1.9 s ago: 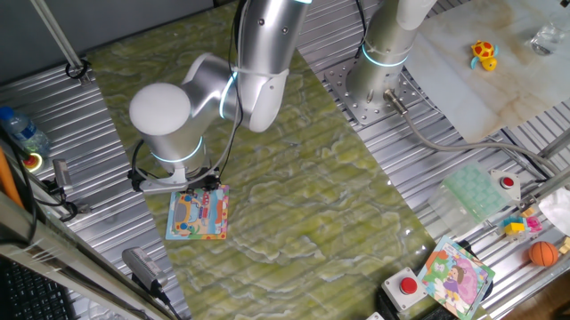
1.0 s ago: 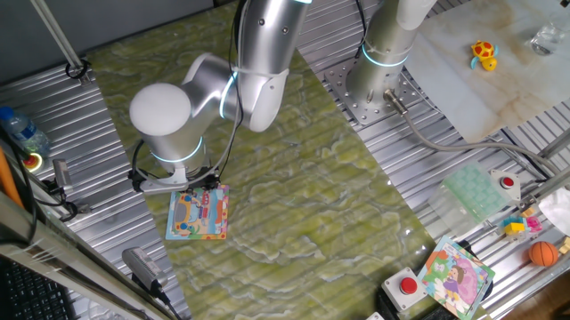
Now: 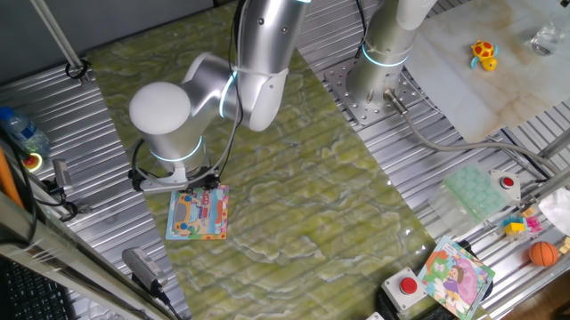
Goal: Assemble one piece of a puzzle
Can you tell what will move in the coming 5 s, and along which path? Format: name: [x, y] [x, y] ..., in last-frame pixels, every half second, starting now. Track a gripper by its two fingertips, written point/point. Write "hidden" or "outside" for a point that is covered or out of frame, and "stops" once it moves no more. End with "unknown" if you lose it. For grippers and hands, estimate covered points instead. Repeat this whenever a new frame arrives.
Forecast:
gripper: [209, 190]/[194, 192] [209, 190]/[194, 192] [210, 190]/[194, 192] [212, 189]/[190, 192] [213, 189]/[191, 192] [215, 189]/[193, 192] [217, 189]/[195, 192] [219, 186]/[197, 188] [222, 182]/[200, 184] stops

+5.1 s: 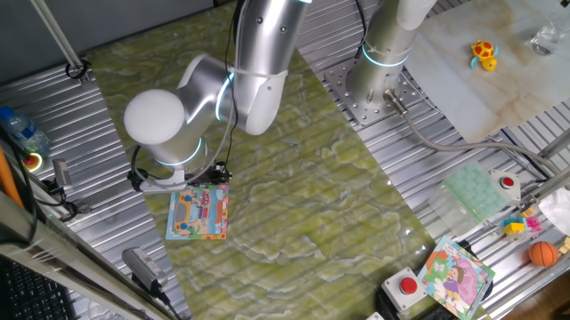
gripper: [222, 182]/[200, 184] [222, 183]/[200, 184] [222, 183]/[200, 184] [222, 183]/[200, 185] [222, 183]/[200, 185] [222, 183]/[200, 185] [222, 184]/[200, 185] [221, 183]/[199, 185] [222, 182]/[200, 183] [227, 187]/[205, 187] [230, 192]/[208, 191]

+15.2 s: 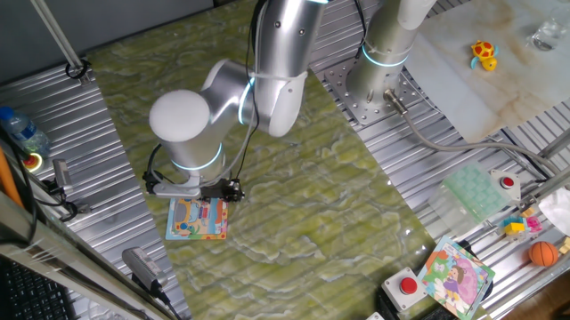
gripper: [234, 201]/[212, 201] [234, 200]/[212, 200] [232, 198]/[210, 197] [227, 196]/[205, 195] [227, 196]/[205, 196] [224, 195]/[202, 195] [223, 195]/[201, 195] [218, 193]/[196, 193] [218, 192]/[196, 193] [224, 196]/[196, 196] [229, 199]/[200, 198]

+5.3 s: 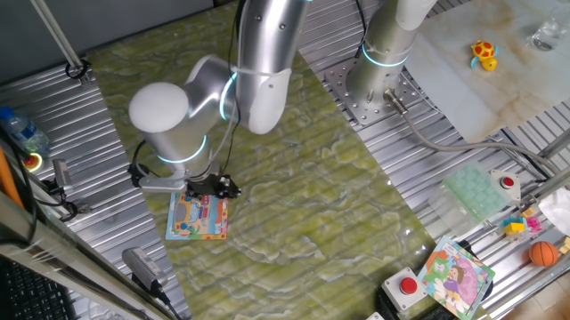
gripper: [232, 199]/[203, 198] [232, 199]/[203, 198] [229, 203]/[200, 201] [228, 199]/[199, 197] [222, 196]/[198, 193] [210, 191]/[201, 189] [203, 194]/[203, 194] [202, 197]/[202, 197] [203, 199]/[203, 199] [199, 203]/[199, 203] [199, 202]/[199, 202]

